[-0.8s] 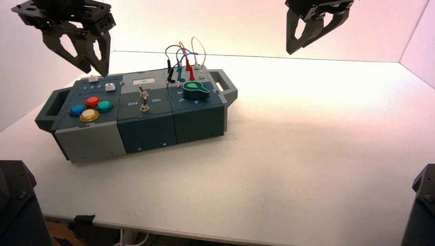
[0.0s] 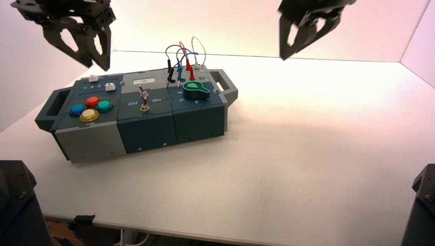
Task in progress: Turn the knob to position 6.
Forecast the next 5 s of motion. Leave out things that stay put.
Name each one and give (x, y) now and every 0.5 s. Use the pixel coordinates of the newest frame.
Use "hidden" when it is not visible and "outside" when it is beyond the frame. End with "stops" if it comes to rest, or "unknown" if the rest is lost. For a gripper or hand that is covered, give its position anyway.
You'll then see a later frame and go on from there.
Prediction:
robot's left gripper: (85, 56) (84, 49) (78, 27) (77, 25) (76, 23) (75, 20) outside stops
robot's right gripper: (294, 42) (241, 43) (216, 62) (203, 70) (205, 81) (189, 91) (183, 88) (175, 90) (168, 83) (163, 79) (161, 81)

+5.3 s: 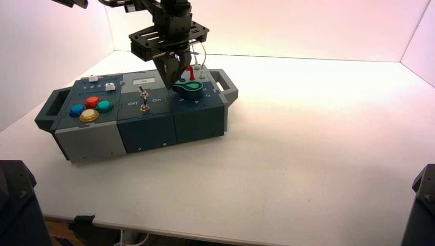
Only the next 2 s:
robot's left gripper: outside outside outside outside (62, 2)
robot's right gripper: (159, 78) (163, 83) (158, 70) (173, 10) outside

